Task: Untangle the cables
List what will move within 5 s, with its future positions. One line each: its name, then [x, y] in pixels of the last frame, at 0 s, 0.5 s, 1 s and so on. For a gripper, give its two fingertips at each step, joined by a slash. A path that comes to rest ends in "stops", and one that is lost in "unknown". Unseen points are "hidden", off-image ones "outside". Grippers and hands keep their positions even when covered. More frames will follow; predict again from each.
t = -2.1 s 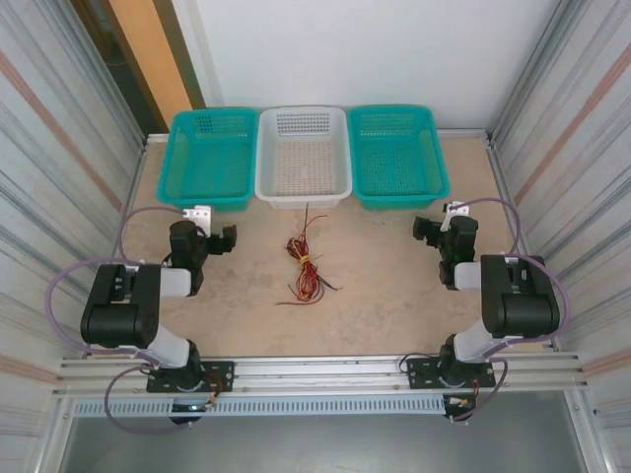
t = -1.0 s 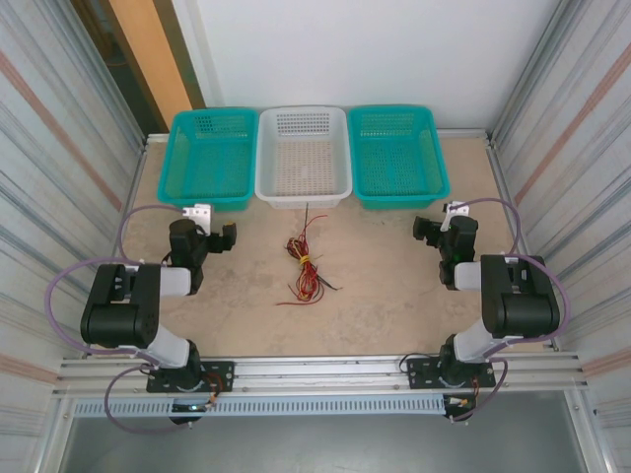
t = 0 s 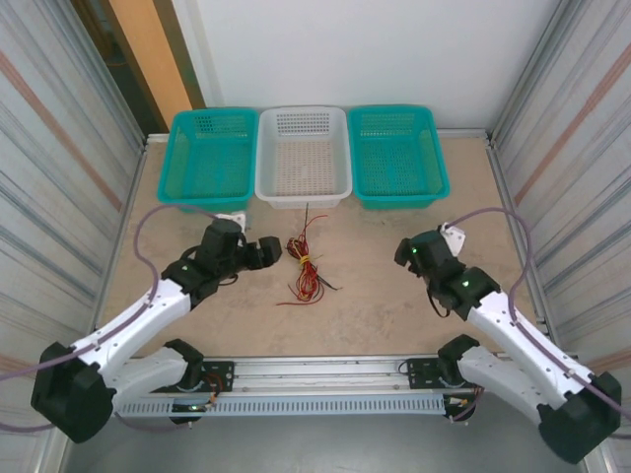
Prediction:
red cable: [306, 270] [306, 270] [306, 270] [306, 271] [307, 265] [308, 251] [309, 238] [308, 237] [307, 236] [305, 232] [305, 230]
yellow cable: [304, 262] [304, 262] [304, 262] [304, 263] [305, 256] [305, 242] [305, 230] [303, 229] stops
black cable: [308, 258] [308, 258] [308, 258] [308, 259] [307, 251] [306, 237] [305, 225] [304, 225] [304, 226] [301, 222] [301, 220]
robot's left gripper: [253, 248]/[278, 245] [265, 260]/[286, 256] [256, 258]/[279, 252] [255, 260]/[282, 252] [254, 231]/[280, 219] [288, 224]/[306, 217] [289, 221]/[309, 213] [291, 227]/[307, 217] [301, 219]/[304, 217] [298, 213]/[300, 210] [300, 214]/[302, 211]
robot's right gripper: [409, 247]/[444, 262] [338, 247]/[365, 250] [316, 254]/[330, 254] [315, 251]/[315, 251] [315, 238]/[315, 238] [326, 213]/[326, 213] [320, 219]/[320, 219] [317, 219]/[317, 218] [314, 219]/[317, 218] [331, 218]/[359, 210] [312, 219]/[323, 217]

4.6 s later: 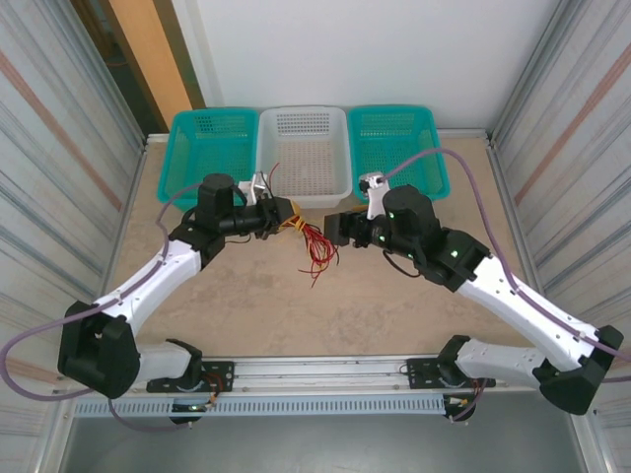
red cable: [305, 231] [305, 230] [306, 230] [306, 230] [312, 214] [318, 199] [321, 180] [315, 150] [301, 152] [292, 167] [293, 184]
yellow cable: [299, 225] [300, 225] [301, 225] [301, 225] [307, 210] [312, 195] [315, 177] [309, 150] [293, 160] [289, 171] [294, 177]
black cable: [300, 221] [301, 220] [302, 220] [302, 220] [308, 206] [315, 192] [319, 173] [317, 143] [301, 143] [292, 160] [293, 179]
robot's left gripper: [299, 215]/[301, 212] [301, 214]/[302, 211] [301, 214]/[303, 211] [301, 214]/[303, 211] [304, 212]/[305, 210] [307, 187]/[307, 186] [316, 152]/[314, 151] [300, 123]/[299, 124] [276, 123]/[277, 124] [271, 143]/[272, 143] [280, 171]/[282, 172]
robot's right gripper: [326, 218]/[350, 212] [312, 215]/[321, 213] [315, 217]/[326, 215] [320, 218]/[325, 217] [327, 210]/[327, 210] [332, 186]/[332, 186] [329, 181]/[329, 181] [314, 192]/[314, 192] [311, 210]/[311, 210] [313, 205]/[313, 205] [345, 153]/[345, 153]

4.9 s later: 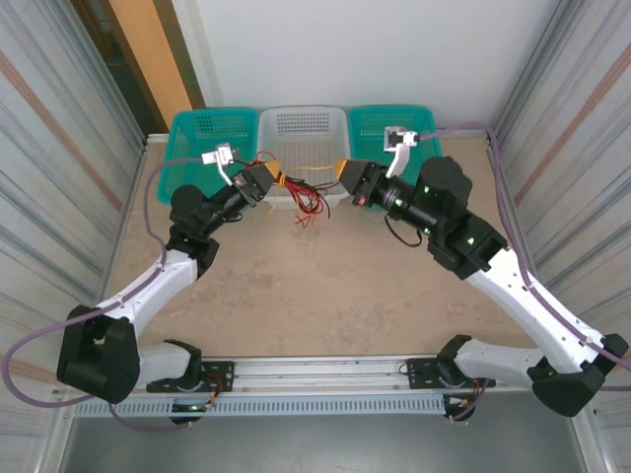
red cable: [291, 184] [302, 181] [312, 178] [311, 165] [295, 148] [289, 160] [297, 193] [302, 188] [303, 158] [289, 138] [278, 148]
yellow cable: [293, 177] [298, 177] [304, 177] [301, 166] [289, 161] [288, 171] [303, 180] [307, 172] [300, 156] [287, 150] [278, 171]
black cable: [291, 180] [301, 176] [311, 171] [310, 157] [295, 140] [289, 154] [296, 187] [301, 182] [303, 151] [290, 133] [280, 144]
robot's left gripper: [277, 165]/[278, 165] [294, 184]/[295, 184] [296, 157]/[295, 158] [296, 138]/[295, 138] [269, 118]/[269, 118] [269, 134]/[270, 134] [282, 174]/[283, 174] [287, 181]/[287, 181] [280, 134]/[279, 134] [265, 110]/[265, 110] [258, 127]/[260, 127]
robot's right gripper: [339, 162]/[339, 162] [358, 129]/[358, 129] [355, 152]/[355, 152] [335, 190]/[335, 191] [309, 219]/[309, 219] [314, 216]/[315, 216] [352, 148]/[353, 148] [373, 122]/[374, 122] [342, 149]/[342, 150] [298, 213]/[298, 214] [300, 236]/[300, 236]

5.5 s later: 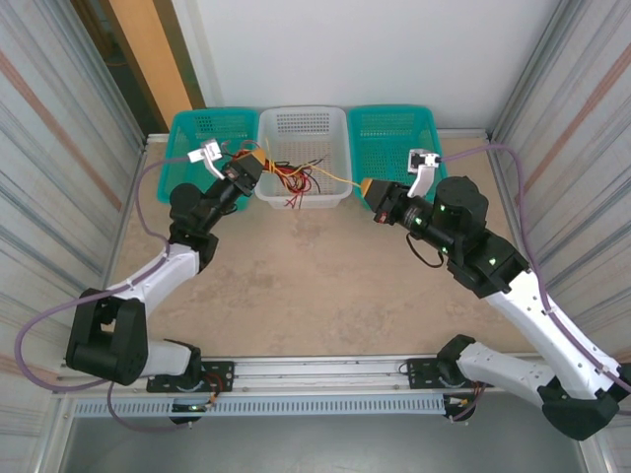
red cable: [283, 172] [286, 182] [294, 194] [298, 203] [299, 204] [298, 203] [294, 198] [282, 183] [283, 173] [274, 171] [293, 159]
yellow cable: [300, 171] [298, 205] [302, 216] [303, 224] [302, 225] [301, 224] [297, 219] [285, 204] [292, 195] [283, 193] [297, 188]
black cable: [282, 167] [287, 178] [295, 190] [299, 200] [300, 201] [299, 200] [294, 194] [280, 176] [279, 166] [271, 163] [289, 151]
robot's left gripper: [261, 152]/[263, 152] [268, 161]/[269, 161] [289, 175]/[289, 176] [288, 177]/[289, 179] [289, 179]/[289, 181] [289, 178]/[289, 179] [279, 171]/[281, 170] [261, 165]/[262, 162] [266, 159]/[266, 156] [250, 156]/[250, 153] [268, 141]/[266, 139]
robot's right gripper: [366, 182]/[366, 182] [360, 192]/[382, 196] [312, 154]/[329, 159] [308, 153]/[315, 157] [304, 151]/[316, 162] [308, 159]/[312, 162] [299, 163]/[299, 163] [280, 230]/[280, 230] [278, 231]/[281, 231] [288, 237]/[311, 228] [352, 197]/[365, 204]

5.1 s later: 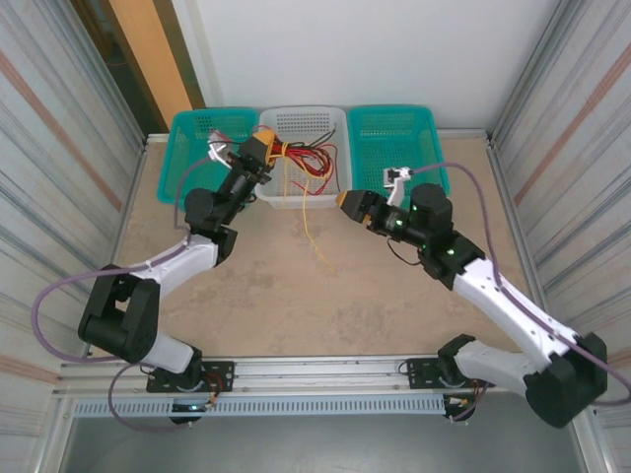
red cable: [298, 156] [290, 138] [284, 134] [291, 147] [291, 171] [285, 192] [297, 187] [311, 168] [318, 155] stops
yellow cable: [302, 187] [298, 177] [291, 175] [295, 184] [293, 203] [284, 217] [292, 203] [307, 176] [317, 172] [321, 173] [323, 169]
black cable: [294, 148] [287, 129] [280, 125] [287, 138] [287, 164] [283, 186] [296, 182] [308, 167] [313, 152] [314, 142] [314, 145]
robot's left gripper: [274, 135]/[272, 134] [266, 116]/[263, 115] [260, 112]/[257, 112] [269, 118]/[266, 118] [271, 143]/[268, 142] [271, 180]/[271, 178] [283, 156]/[283, 156] [308, 145]/[306, 149] [306, 124]/[304, 125] [306, 119]/[303, 117] [306, 118]/[302, 116]
robot's right gripper: [338, 198]/[350, 205] [282, 192]/[285, 192] [269, 187]/[269, 188] [292, 188]/[292, 188] [324, 151]/[324, 151] [329, 103]/[329, 103] [349, 141]/[361, 152] [333, 148]/[340, 164] [335, 158]/[341, 161] [340, 145]/[344, 146] [352, 134]/[352, 134]

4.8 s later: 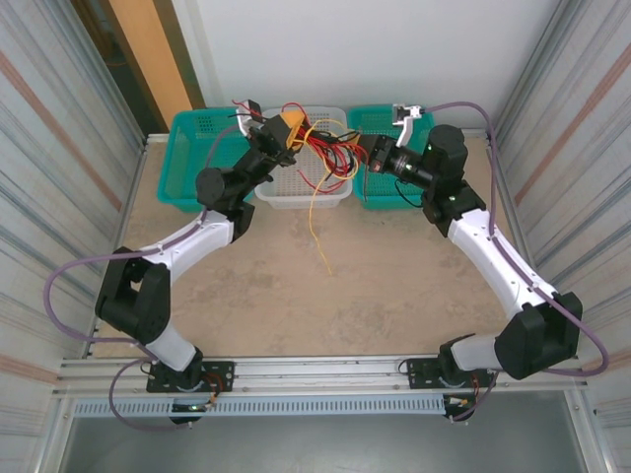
red cable: [317, 147] [317, 159] [314, 175] [297, 180] [289, 174] [288, 174] [293, 181] [295, 181] stops
yellow cable: [321, 171] [324, 166] [310, 168] [289, 190] [286, 186] [284, 183] [283, 190] stops
black cable: [314, 140] [315, 153] [313, 168] [297, 174] [286, 167] [285, 167] [291, 175] [293, 176] stops
robot's left gripper: [305, 118]/[302, 116] [304, 133]/[302, 131] [303, 151]/[304, 150] [284, 157]/[285, 154] [270, 158]/[271, 155] [267, 154]/[267, 152] [276, 160]/[276, 158] [282, 160]/[283, 158] stops
robot's right gripper: [350, 138]/[350, 138] [361, 119]/[361, 119] [322, 140]/[322, 140] [285, 232]/[285, 232] [279, 259]/[284, 257] [309, 244]/[329, 235] [294, 215]/[311, 211] [292, 221]/[310, 217] [280, 228]/[292, 226] [266, 240]/[275, 238] [265, 239]/[274, 236]

